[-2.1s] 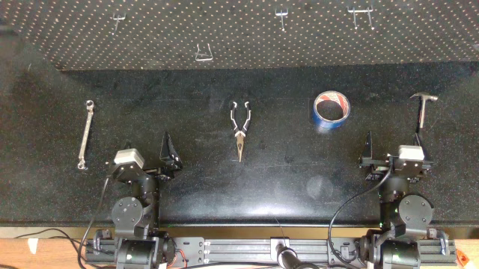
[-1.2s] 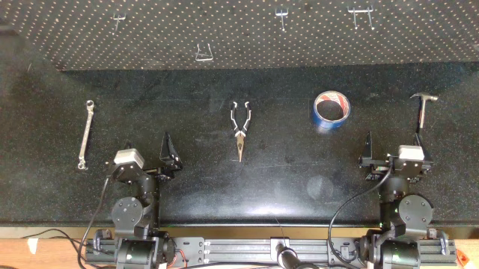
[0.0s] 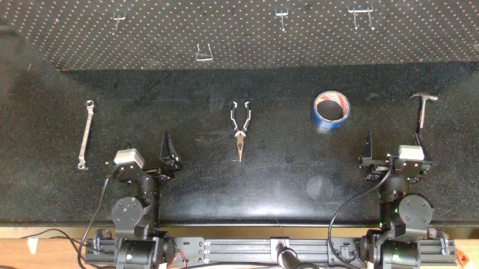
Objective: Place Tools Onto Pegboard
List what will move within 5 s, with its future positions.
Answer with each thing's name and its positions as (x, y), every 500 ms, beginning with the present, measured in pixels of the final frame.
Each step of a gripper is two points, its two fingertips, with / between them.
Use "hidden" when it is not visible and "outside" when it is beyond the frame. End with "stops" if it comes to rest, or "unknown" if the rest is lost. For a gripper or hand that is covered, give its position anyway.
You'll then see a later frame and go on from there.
robot's left gripper: (130, 140)/(166, 133) (128, 139)/(166, 133) (52, 169)/(96, 160) (58, 169)/(97, 161) (70, 153)/(103, 151) (69, 151)/(102, 149) (68, 154)/(101, 152) (69, 155)/(102, 154) (72, 151)/(94, 151) (80, 152)/(91, 151) (84, 152)/(88, 151)

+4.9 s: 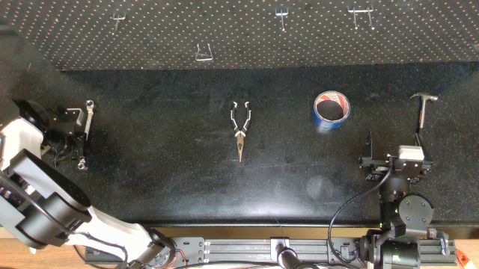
silver box-end wrench: (86, 134) (85, 134) (93, 139) (98, 93) (114, 69) (124, 66) (123, 61) (117, 62) (119, 62) (121, 61) (123, 60)
robot's left gripper: (83, 152)/(88, 151) (85, 152)/(87, 151) (94, 155)/(94, 155) (89, 114)/(89, 114) (117, 92)/(118, 91) (130, 91)/(131, 91) (128, 85)/(129, 85) (124, 85)/(125, 84) (128, 83)/(129, 83) (130, 83)/(131, 83) (135, 81)/(136, 81)

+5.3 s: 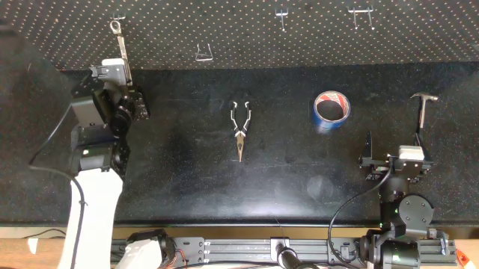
silver box-end wrench: (125, 60) (121, 65) (120, 66) (122, 67) (125, 66) (127, 59) (130, 47) (132, 40) stops
robot's left gripper: (133, 84)/(133, 84) (130, 92)/(131, 91) (128, 93)/(129, 93) (131, 94)/(132, 93) (133, 92)/(134, 92) (134, 85)/(135, 85) (122, 77)/(148, 73) (115, 106)/(155, 103) (183, 119)/(218, 122) (213, 120)/(248, 118) (221, 118)/(255, 116)

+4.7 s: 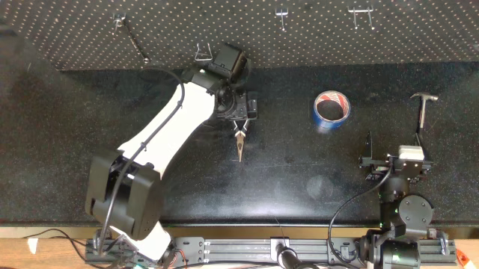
needle-nose pliers: (240, 129) (240, 129) (240, 129) (240, 129) (240, 129) (240, 129) (241, 129) (236, 130) (211, 135) hidden hidden
robot's left gripper: (218, 116)/(253, 113) (220, 119)/(254, 116) (224, 119)/(257, 116) (227, 120)/(260, 119) (225, 119)/(258, 118) (227, 115)/(260, 114) (229, 118)/(254, 117) (233, 118)/(250, 117) (212, 109)/(231, 108) (182, 36)/(203, 34) (187, 27)/(207, 27)

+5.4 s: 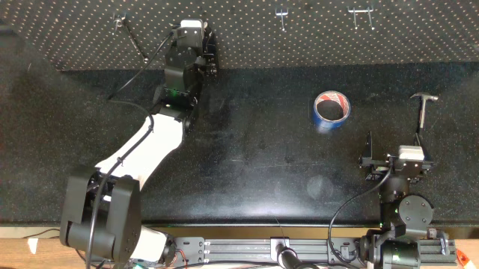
robot's left gripper: (193, 36)/(212, 36) (183, 33)/(221, 34) (162, 60)/(202, 61) (126, 125)/(164, 117) (130, 135)/(167, 130) (137, 138)/(174, 136) stops
robot's right gripper: (370, 129)/(413, 132) (370, 129)/(413, 132) (370, 129)/(413, 132) (370, 129)/(413, 132) (370, 129)/(413, 132) (370, 129)/(413, 132) (370, 129)/(413, 132) (360, 129)/(397, 135) (311, 120)/(347, 124) (299, 100)/(335, 104) (301, 102)/(337, 104)

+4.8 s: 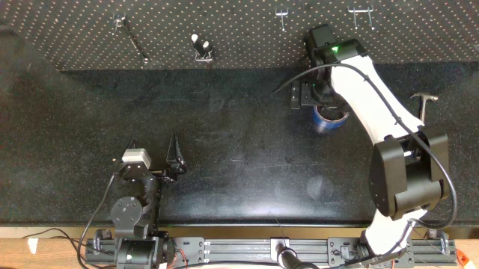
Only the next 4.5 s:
blue tape roll: (331, 110) (331, 109) (328, 97) (309, 58) (290, 41) (280, 29) stops
robot's right gripper: (299, 102)/(333, 106) (302, 104)/(334, 103) (315, 101)/(316, 101) (278, 66)/(280, 65) (264, 32)/(265, 32) (257, 31)/(259, 31) (256, 29)/(274, 27) (240, 43)/(280, 36) (253, 60)/(294, 52) (372, 117)/(417, 120)

